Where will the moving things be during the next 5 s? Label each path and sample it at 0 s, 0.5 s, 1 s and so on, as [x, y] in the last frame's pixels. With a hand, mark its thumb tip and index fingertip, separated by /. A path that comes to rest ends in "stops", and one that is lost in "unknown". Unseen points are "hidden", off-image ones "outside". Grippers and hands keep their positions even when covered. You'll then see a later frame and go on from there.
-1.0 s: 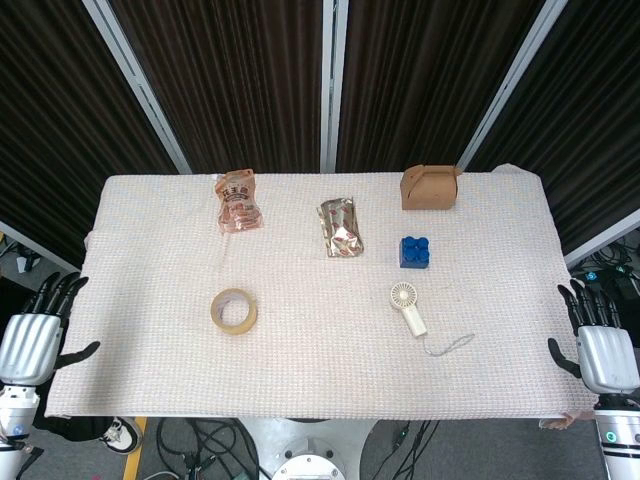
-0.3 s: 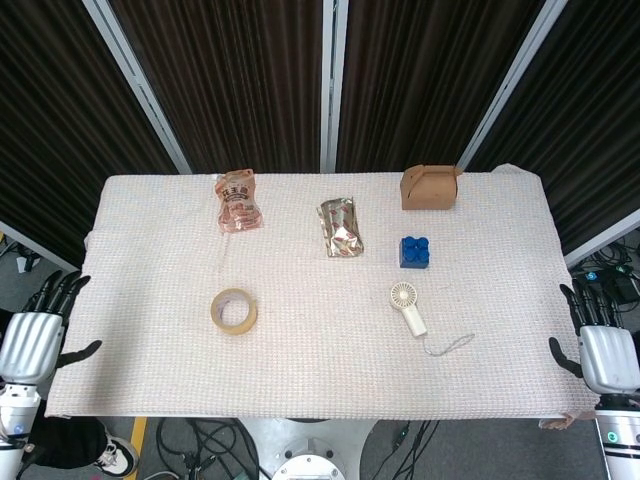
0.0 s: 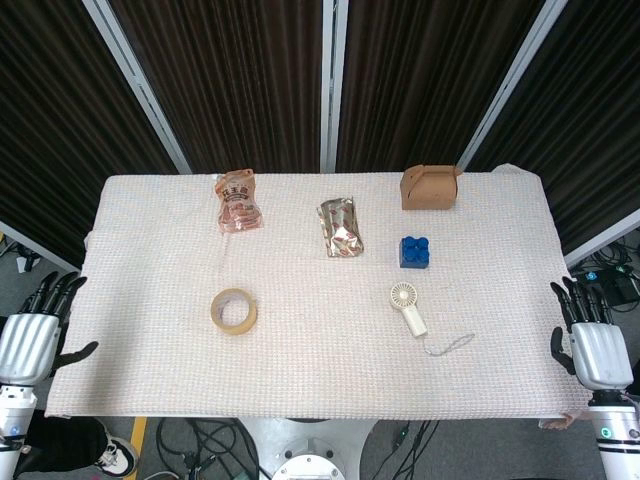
right robot hand: [558, 328]/[552, 284] [528, 322]/[513, 283] [474, 337]/[451, 302] [446, 338]/[424, 305] [439, 339]/[418, 307] [433, 339]/[413, 308] [431, 339]/[411, 307] [435, 338]/[414, 305] [466, 317]/[449, 283] [527, 313]/[527, 265] [557, 338]/[579, 272]

